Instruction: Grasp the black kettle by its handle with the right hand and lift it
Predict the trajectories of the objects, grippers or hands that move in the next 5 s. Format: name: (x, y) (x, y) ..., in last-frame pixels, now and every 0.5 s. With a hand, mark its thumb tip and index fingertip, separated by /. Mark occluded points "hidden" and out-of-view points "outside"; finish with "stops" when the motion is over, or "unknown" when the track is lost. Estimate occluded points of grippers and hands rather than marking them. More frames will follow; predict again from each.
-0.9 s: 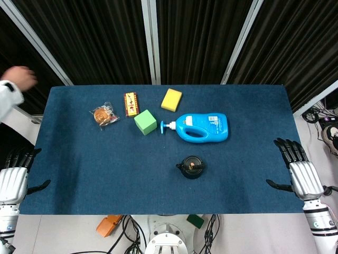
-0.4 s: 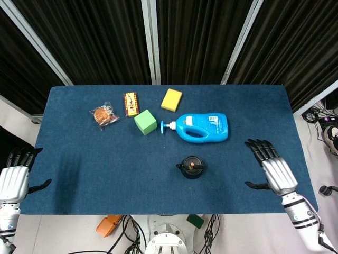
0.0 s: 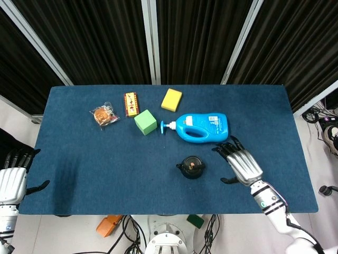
right robot hand: (221, 179)/(212, 150) (198, 180)/(190, 156) (193, 182)/(190, 161) (193, 183)/(192, 164) (192, 185)/(191, 166) (188, 179)/(189, 166) (183, 177)/(189, 166) (182, 176)/(193, 165) (186, 171)/(196, 165) (183, 170)/(191, 165) (178, 170)/(186, 165)

